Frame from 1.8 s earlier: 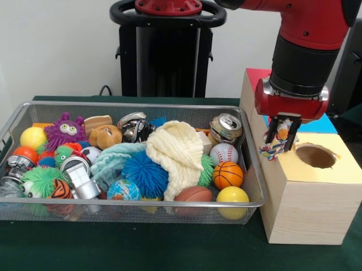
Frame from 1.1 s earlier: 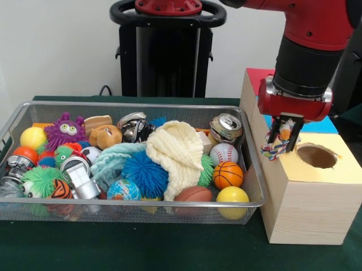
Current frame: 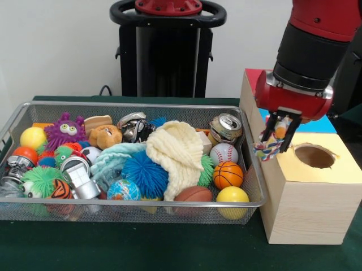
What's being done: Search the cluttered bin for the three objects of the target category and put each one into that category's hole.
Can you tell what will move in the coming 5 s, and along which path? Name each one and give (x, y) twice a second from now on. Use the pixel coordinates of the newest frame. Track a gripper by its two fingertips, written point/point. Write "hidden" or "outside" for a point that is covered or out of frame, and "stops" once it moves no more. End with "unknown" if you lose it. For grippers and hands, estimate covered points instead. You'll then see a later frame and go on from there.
crumpled multicolored wrapper: (273, 141) (263, 148) (264, 152) (287, 151) (308, 145) (304, 145) (291, 140) (293, 137) (308, 134) (323, 139) (331, 147)
gripper: (269, 149)/(264, 148) (259, 157)/(254, 156) (263, 162)/(257, 161) (287, 160)/(281, 159) (306, 153)/(300, 153) (301, 152)/(295, 151) (286, 146)/(281, 145) (290, 142)/(285, 142) (306, 139)/(301, 138) (324, 149)/(318, 149) (332, 160)/(327, 160)

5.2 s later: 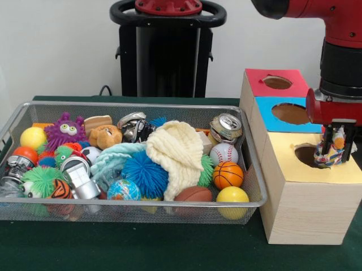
crumpled multicolored wrapper: (334, 149) (330, 148) (309, 151) (309, 152) (309, 153) (311, 151) (311, 151) (312, 151) (312, 150) (309, 149) (307, 147)
gripper: (331, 160)/(326, 160) (327, 158)/(322, 158) (301, 162)/(297, 161) (301, 164)/(297, 163) (303, 167)/(298, 166) (315, 166)/(294, 164) (315, 165)/(294, 163) (306, 163)/(302, 162) (304, 162)/(301, 162) (302, 159)/(299, 158) (301, 158)/(297, 157)

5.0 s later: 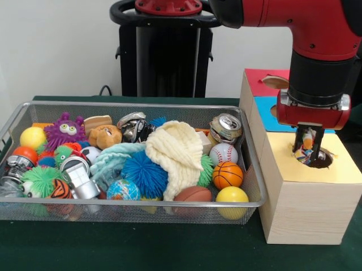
crumpled multicolored wrapper: (307, 147) (307, 147) (307, 145) (308, 139) (305, 137) (301, 137) (306, 134) (309, 136) stops
gripper: (301, 158)/(298, 157) (301, 158)/(297, 157) (300, 158)/(297, 157) (302, 150)/(299, 150) (315, 143)/(290, 141) (308, 142)/(283, 139) (305, 143)/(279, 140) (316, 127)/(291, 125) (335, 101)/(313, 100) (328, 94)/(328, 94) (325, 96)/(325, 96)

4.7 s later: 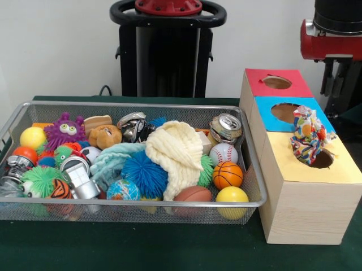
gripper: (325, 96)/(325, 96) (316, 113)/(316, 113) (309, 136)/(309, 136) (302, 141)/(302, 141) (295, 140)/(295, 140) (280, 141)/(280, 141) (269, 148)/(269, 148) (281, 132)/(281, 132) (278, 88)/(278, 88) (276, 72)/(276, 72) (275, 76)/(275, 76)

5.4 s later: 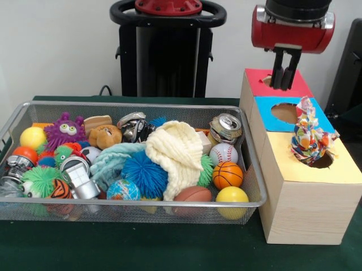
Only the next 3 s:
gripper: (274, 91)/(274, 91) (276, 113)/(276, 113) (278, 118)/(278, 118) (282, 117)/(282, 117) (297, 115)/(297, 115) (302, 119)/(302, 119) (307, 123)/(307, 123)

